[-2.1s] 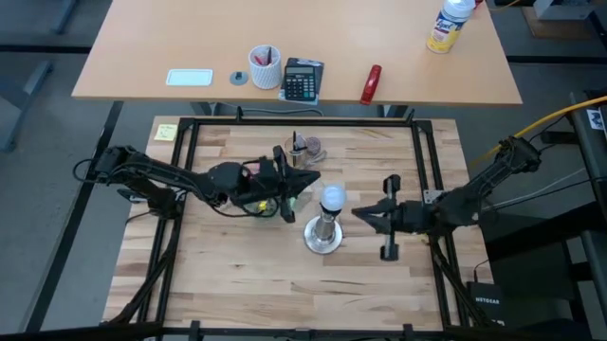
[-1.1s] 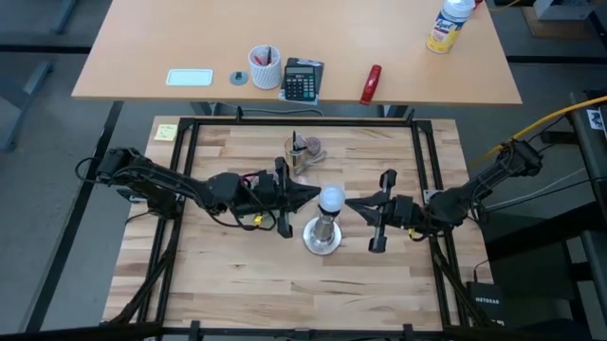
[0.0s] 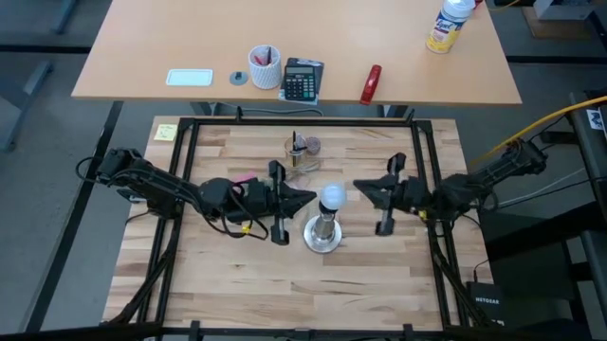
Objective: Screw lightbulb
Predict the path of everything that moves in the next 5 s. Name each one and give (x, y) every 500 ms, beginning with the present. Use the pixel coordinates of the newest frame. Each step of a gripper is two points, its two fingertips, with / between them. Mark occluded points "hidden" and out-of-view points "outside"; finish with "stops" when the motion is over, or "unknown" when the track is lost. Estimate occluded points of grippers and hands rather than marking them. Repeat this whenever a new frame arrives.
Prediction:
robot's left gripper: (317, 195)/(317, 195) (321, 176)/(321, 176) (320, 190)/(321, 190) (320, 197)/(320, 197) (318, 201)/(318, 201) (317, 179)/(317, 179) (320, 189)/(320, 189) (320, 203)/(320, 203) (314, 201)/(314, 202) (319, 181)/(319, 182) (319, 191)/(319, 191)
robot's right gripper: (353, 182)/(353, 182) (351, 212)/(351, 212) (343, 200)/(343, 200) (344, 192)/(344, 192) (346, 186)/(346, 186) (355, 214)/(355, 214) (342, 200)/(342, 200) (344, 190)/(344, 190) (352, 188)/(352, 188) (351, 205)/(351, 205) (345, 196)/(345, 196)

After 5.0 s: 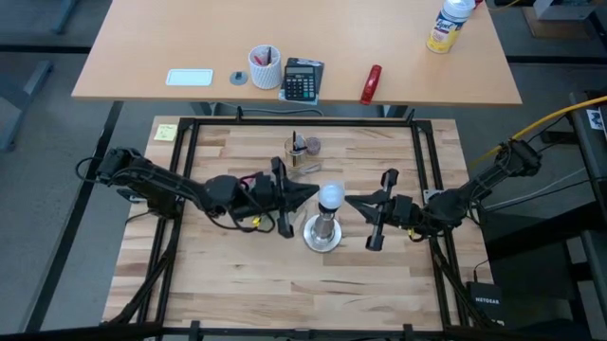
robot's left gripper: (320, 190)/(320, 190) (319, 197)/(319, 197) (313, 194)/(313, 194) (319, 178)/(319, 178) (320, 190)/(320, 190) (320, 200)/(320, 200) (318, 202)/(318, 202) (314, 189)/(314, 189) (319, 179)/(319, 179) (320, 190)/(320, 190) (319, 202)/(319, 203)
robot's right gripper: (345, 196)/(345, 196) (342, 184)/(342, 184) (353, 184)/(353, 184) (345, 206)/(345, 206) (341, 198)/(341, 198) (343, 190)/(343, 190) (344, 187)/(344, 187) (353, 197)/(353, 197) (345, 203)/(345, 203) (343, 197)/(343, 197) (344, 188)/(344, 188)

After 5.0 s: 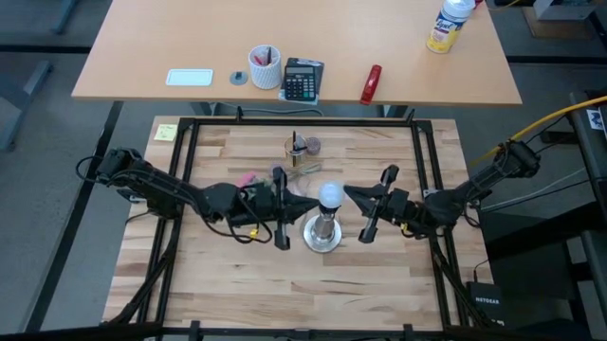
robot's left gripper: (319, 202)/(319, 203) (315, 206)/(315, 207) (314, 188)/(314, 188) (320, 180)/(320, 180) (321, 189)/(321, 189) (321, 194)/(321, 194) stops
robot's right gripper: (344, 188)/(344, 188) (351, 182)/(351, 182) (358, 204)/(358, 204) (350, 202)/(350, 202) (345, 195)/(345, 195) (345, 193)/(345, 193) (345, 193)/(345, 193) (346, 188)/(346, 188) (345, 184)/(345, 184) (346, 179)/(346, 179) (368, 177)/(368, 177)

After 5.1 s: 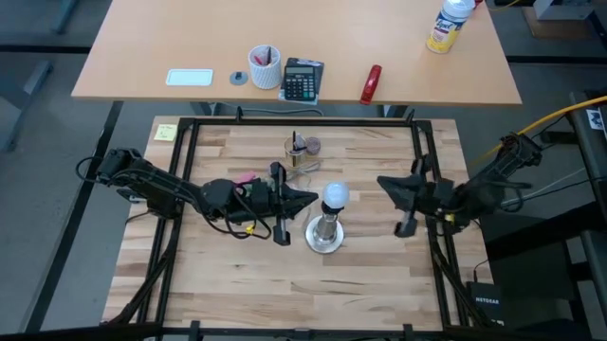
robot's left gripper: (318, 196)/(318, 196) (318, 194)/(318, 194) (319, 194)/(319, 194) (319, 195)/(319, 195) (319, 195)/(319, 195) (319, 195)/(319, 195) (320, 199)/(320, 199) (319, 221)/(319, 222) (319, 206)/(320, 220) (324, 200)/(326, 217) (333, 197)/(335, 215)
robot's right gripper: (376, 179)/(376, 179) (365, 207)/(367, 194) (347, 218)/(351, 194) (333, 206)/(338, 185) (329, 210)/(330, 189) (329, 207)/(330, 194) stops

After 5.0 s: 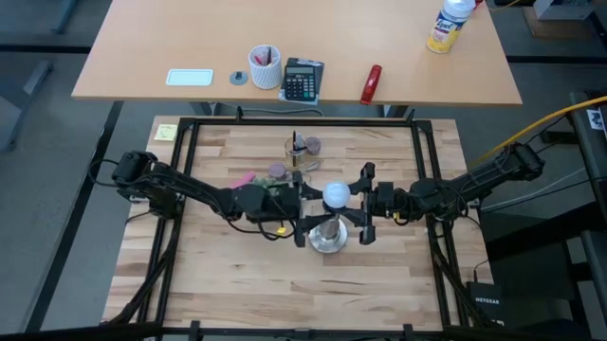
white light bulb: (337, 195) (337, 198) (337, 206) (339, 214) (339, 219) (339, 223) (330, 218) (327, 217) (330, 217) (334, 216) (340, 223)
silver lamp base with socket: (328, 228) (328, 226) (327, 230) (309, 231) (302, 234) (299, 238) (315, 239) (319, 240) (317, 239) (314, 238) (311, 240)
robot's left gripper: (333, 197)/(335, 215) (334, 195)/(335, 213) (335, 205)/(334, 219) (328, 213)/(325, 227) (327, 218)/(323, 232) (326, 223)/(319, 236) (329, 217)/(324, 230) (329, 216)/(324, 229) (329, 216)/(325, 229) (329, 216)/(325, 229) (327, 223)/(321, 236)
robot's right gripper: (330, 205)/(331, 191) (331, 208)/(331, 193) (332, 218)/(331, 203) (335, 227)/(331, 212) (336, 232)/(332, 217) (337, 235)/(332, 219) (326, 228)/(324, 212) (324, 227)/(322, 212) (324, 226)/(322, 211) (317, 221)/(316, 206) (321, 234)/(318, 222)

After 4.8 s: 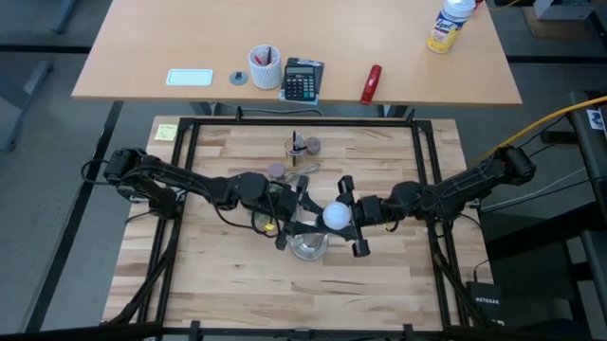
white light bulb: (337, 216) (344, 233) (340, 224) (336, 211) (335, 202) (334, 204) (333, 204) (334, 205) (336, 206) stops
silver lamp base with socket: (312, 237) (309, 245) (314, 243) (321, 235) (328, 226) (332, 227) (335, 225) (334, 227) (325, 229) stops
robot's left gripper: (328, 218)/(324, 231) (321, 235)/(314, 247) (316, 238)/(307, 248) (318, 204)/(316, 218) (323, 200)/(322, 214) (331, 206)/(330, 220) (331, 200)/(331, 221) (334, 198)/(334, 220) (334, 198)/(334, 220) (333, 204)/(332, 227) (334, 207)/(332, 226)
robot's right gripper: (320, 230)/(317, 216) (326, 245)/(321, 232) (326, 244)/(321, 231) (317, 214)/(317, 202) (317, 206)/(319, 194) (317, 210)/(318, 197) (317, 208)/(318, 196) (318, 211)/(318, 198) stops

